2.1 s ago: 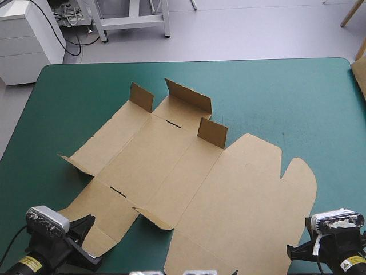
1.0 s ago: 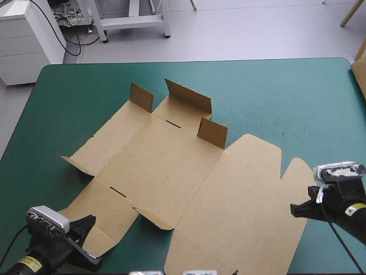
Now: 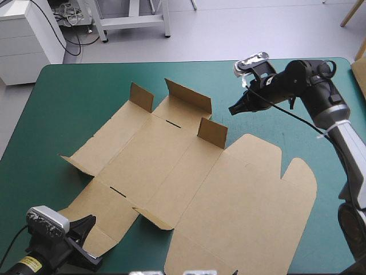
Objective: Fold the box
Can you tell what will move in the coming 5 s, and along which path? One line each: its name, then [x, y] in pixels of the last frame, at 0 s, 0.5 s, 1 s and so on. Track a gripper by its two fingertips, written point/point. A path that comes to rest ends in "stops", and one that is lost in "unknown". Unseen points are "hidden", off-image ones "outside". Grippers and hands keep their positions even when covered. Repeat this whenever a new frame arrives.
brown cardboard box: [194, 186] [194, 186] [194, 186] [194, 186] [194, 186] [193, 186] [191, 184] [184, 173] [178, 186] [178, 189] [178, 190]
right gripper: [245, 104]/[247, 111] [238, 102]/[241, 112] [231, 101]/[236, 113] [222, 106]/[225, 120] [217, 120]/[215, 132] [216, 127]/[213, 136] [214, 129]/[212, 133] [203, 118]/[202, 121] [180, 127]/[179, 130] [177, 129]/[177, 132] [184, 123]/[184, 133]

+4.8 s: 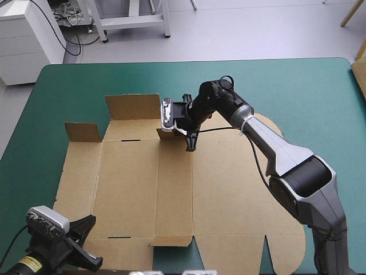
left gripper: [89, 228]/[92, 241] [89, 228]/[92, 241] [89, 228]/[92, 241] [89, 228]/[92, 241] [92, 214]/[96, 232] [94, 177]/[92, 187] [65, 129]/[55, 138] [21, 139]/[12, 156] [21, 145]/[16, 158] [44, 171]/[24, 181] [61, 189]/[41, 200]
right gripper: [177, 127]/[177, 135] [197, 115]/[197, 129] [309, 87]/[312, 102] [332, 160]/[331, 179] [324, 190]/[322, 208] [322, 200]/[319, 218] [321, 200]/[319, 217] [317, 201]/[316, 219] stops

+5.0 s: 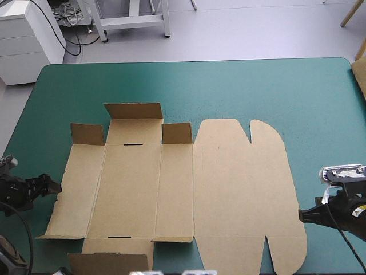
brown cardboard box: [178, 192] [178, 192] [178, 192] [178, 192] [183, 191] [193, 190] [196, 190] [197, 190] [197, 190] [183, 185] [186, 172]
left gripper: [61, 189]/[41, 201] [67, 194]/[49, 206] [69, 196]/[52, 207] [82, 189]/[64, 201] [92, 185]/[75, 198] [100, 192]/[85, 204] [105, 194]/[92, 207] [103, 199]/[98, 205] [103, 202]/[101, 205] [94, 176]/[91, 178] [109, 130]/[106, 130]

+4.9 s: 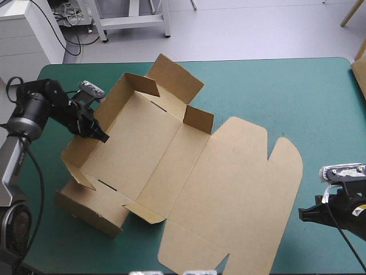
brown cardboard box: [184, 172] [195, 175] [205, 181] [215, 186] [219, 190] [219, 191] [220, 192] [224, 194] stops
left gripper: [101, 135]/[98, 136] [143, 112]/[142, 108] [165, 118]/[165, 113] [187, 124]/[187, 119] [196, 129]/[197, 124] [197, 131]/[197, 126] [200, 134]/[200, 129] [207, 137]/[207, 132] [206, 136]/[207, 131] [206, 135]/[209, 127] [206, 135]/[209, 123]
right gripper: [317, 199]/[316, 218] [317, 199]/[316, 218] [317, 199]/[316, 218] [317, 199]/[316, 218] [316, 199]/[316, 219] [309, 197]/[312, 217] [298, 193]/[306, 215] [302, 161]/[309, 182] [315, 97]/[316, 118] [304, 97]/[305, 117] [295, 105]/[296, 124]

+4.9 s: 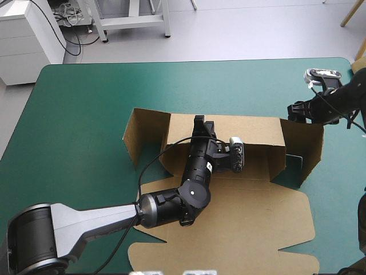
brown cardboard box: [224, 192] [216, 196] [213, 194] [212, 194] [209, 194] [206, 194] [206, 194] [206, 193] [207, 193] [213, 191] [220, 188]
left gripper: [206, 135]/[209, 123] [204, 135]/[207, 123] [203, 129]/[205, 119] [203, 127]/[205, 117] [203, 127]/[205, 119] [204, 127]/[205, 121] [204, 127]/[205, 122] [205, 128]/[206, 123] [205, 128]/[207, 122] [203, 127]/[204, 121] [199, 126]/[201, 120]
right gripper: [295, 104]/[295, 123] [300, 113]/[301, 133] [300, 111]/[301, 130] [300, 112]/[300, 132] [287, 142]/[293, 158] [274, 170]/[286, 184] [264, 176]/[276, 192] [260, 175]/[271, 192] [264, 165]/[270, 184] [265, 153]/[267, 170] [264, 140]/[264, 156]

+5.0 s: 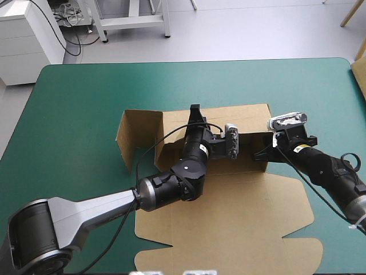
brown cardboard box: [220, 188] [221, 188] [223, 187] [224, 187] [227, 181] [228, 177] [226, 172] [226, 171] [226, 172] [225, 172] [222, 157]
left gripper: [199, 126]/[200, 120] [202, 127]/[211, 122] [206, 128]/[221, 124] [209, 129]/[232, 126] [133, 115]/[148, 118] [80, 113]/[90, 118] [77, 121]/[83, 126] [74, 123]/[75, 130] [74, 125]/[74, 132] [75, 126]/[74, 134] [80, 128]/[79, 137]
right gripper: [264, 140]/[264, 156] [265, 137]/[267, 151] [266, 135]/[270, 146] [268, 133]/[273, 141] [263, 114]/[269, 119] [259, 102]/[266, 105] [256, 100]/[262, 101] [256, 101]/[262, 102] [256, 107]/[263, 107] [256, 114]/[264, 113] [262, 100]/[269, 99]

